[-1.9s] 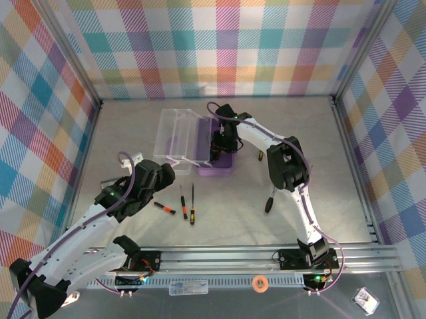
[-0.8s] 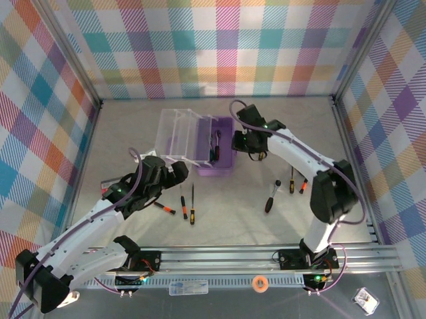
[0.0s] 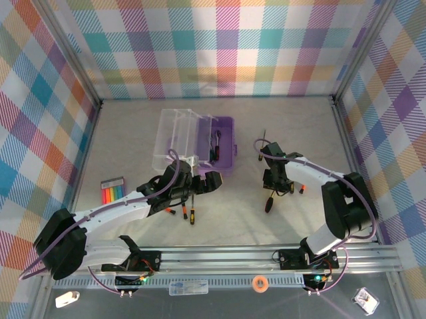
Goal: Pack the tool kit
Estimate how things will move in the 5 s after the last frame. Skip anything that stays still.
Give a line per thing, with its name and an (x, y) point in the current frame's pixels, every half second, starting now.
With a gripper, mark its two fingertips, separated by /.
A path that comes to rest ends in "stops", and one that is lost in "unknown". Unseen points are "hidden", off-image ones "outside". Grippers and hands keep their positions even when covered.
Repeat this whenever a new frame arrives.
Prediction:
black-handled ratchet wrench: (272, 198) (272, 196) (272, 196) (272, 195) (274, 195) (268, 181) (251, 164) (231, 151) (223, 149) stops
robot's left gripper: (202, 183)/(220, 179) (201, 181)/(220, 177) (201, 181)/(220, 177) (199, 179)/(218, 176) (195, 179)/(215, 176) (184, 177)/(205, 173) (155, 180)/(178, 171) (142, 184)/(164, 171) (140, 185)/(162, 172) (140, 185)/(162, 172) (148, 183)/(171, 173)
robot's right gripper: (269, 186)/(277, 188) (271, 184)/(278, 185) (273, 184)/(279, 186) (272, 187)/(277, 188) (274, 186)/(276, 187) (271, 175)/(273, 176) (245, 149)/(247, 149) (222, 135)/(224, 135) (222, 141)/(225, 142) (220, 141)/(225, 141) (225, 123)/(231, 124)

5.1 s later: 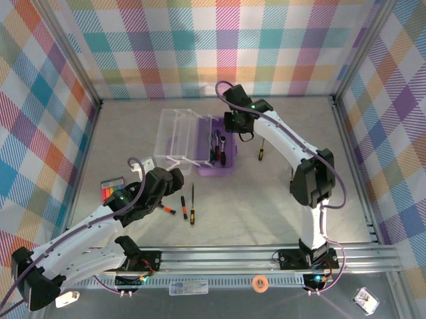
small yellow and black screwdriver: (262, 149) (262, 149) (262, 149) (262, 149) (263, 149) (263, 149) (261, 145) (230, 136) (200, 131) (194, 135) (189, 139)
robot's left gripper: (153, 183)/(176, 173) (188, 180)/(209, 176) (192, 180)/(212, 178) (187, 179)/(208, 177) (186, 178)/(207, 177) (177, 178)/(199, 176) (166, 178)/(190, 175) (138, 180)/(160, 168) (137, 184)/(158, 170) (139, 184)/(161, 171) (140, 183)/(162, 171)
robot's right gripper: (231, 126)/(237, 126) (270, 147)/(278, 148) (259, 148)/(267, 149) (259, 152)/(265, 153) (260, 152)/(264, 153) (260, 152)/(263, 153) (258, 147)/(261, 148) (224, 140)/(227, 140) (199, 139)/(202, 140) (193, 139)/(196, 141) (189, 140)/(193, 142)

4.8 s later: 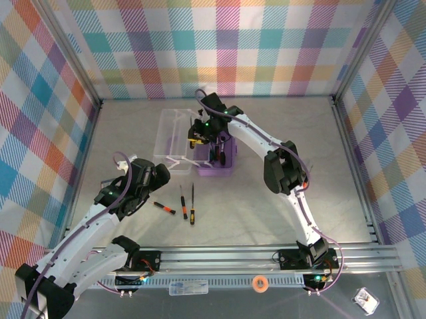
robot's left gripper: (140, 184)/(162, 171) (141, 184)/(162, 171) (145, 184)/(166, 172) (171, 180)/(190, 173) (191, 175)/(210, 172) (188, 174)/(208, 172) (190, 171)/(210, 168) stops
robot's right gripper: (189, 139)/(193, 141) (188, 140)/(193, 143) (198, 135)/(203, 137) (263, 163)/(271, 164) (290, 169)/(303, 174) (287, 163)/(301, 166) (290, 166)/(302, 168) (290, 167)/(296, 168) (292, 167)/(297, 168) (293, 168)/(299, 170) (292, 169)/(296, 171)

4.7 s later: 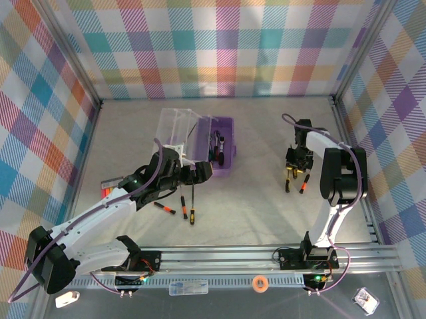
yellow and black handled file: (294, 165) (292, 159) (291, 153) (253, 145) (207, 138) (195, 142) (190, 143) stops
robot's left gripper: (190, 171)/(210, 169) (190, 171)/(210, 169) (175, 170)/(197, 166) (134, 170)/(156, 157) (136, 179)/(157, 165) (137, 179)/(158, 166) (138, 179)/(159, 166) (144, 179)/(165, 168) (159, 180)/(176, 170) (186, 178)/(202, 174) (187, 175)/(204, 171)
robot's right gripper: (291, 168)/(297, 170) (293, 169)/(295, 170) (294, 158)/(296, 159) (227, 145)/(230, 146) (198, 143)/(201, 144) (191, 145)/(195, 147) (191, 145)/(196, 147) (232, 143)/(241, 144) (281, 180)/(290, 184) (279, 184)/(286, 186) (280, 182)/(286, 185)

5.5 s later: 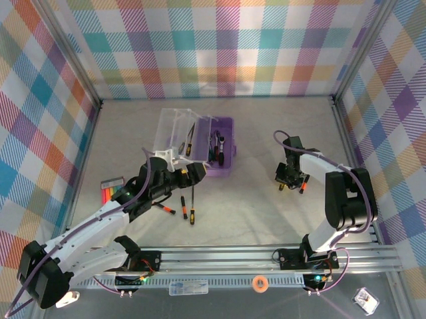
yellow and black handled file: (285, 177) (276, 167) (261, 158) (227, 147) (199, 139) (196, 140) stops
robot's left gripper: (187, 172)/(204, 168) (160, 175)/(182, 168) (138, 178)/(162, 168) (141, 184)/(164, 173) (143, 186)/(165, 174) (144, 185)/(166, 174) (144, 185)/(166, 175) (142, 185)/(165, 175) (136, 190)/(158, 177) (129, 191)/(150, 177) (129, 191)/(151, 177)
robot's right gripper: (281, 182)/(284, 183) (274, 171)/(277, 172) (260, 164)/(263, 165) (222, 152)/(225, 152) (195, 146)/(198, 146) (194, 145)/(197, 146) (190, 144)/(195, 146) (195, 142)/(201, 143) (194, 186)/(203, 185) (190, 206)/(201, 204) (190, 208)/(199, 206)

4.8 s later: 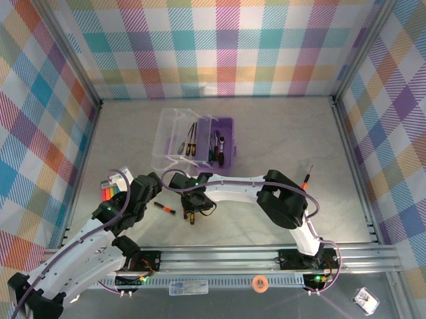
yellow and black handled file: (192, 208) (196, 207) (200, 207) (205, 206) (206, 201) (206, 182) (206, 151) (202, 144) (200, 144) (199, 145) (197, 146)
robot's left gripper: (129, 191)/(151, 177) (129, 191)/(150, 177) (128, 191)/(150, 177) (130, 191)/(152, 177) (133, 186)/(156, 173) (137, 186)/(160, 174) (157, 185)/(178, 175) (168, 181)/(186, 173) (163, 183)/(182, 175) (161, 185)/(181, 177) (157, 185)/(177, 176)
robot's right gripper: (190, 208)/(200, 206) (193, 208)/(200, 207) (200, 207)/(203, 206) (203, 206)/(207, 205) (204, 202)/(208, 201) (203, 183)/(207, 182) (206, 147)/(210, 147) (199, 141)/(202, 141) stops

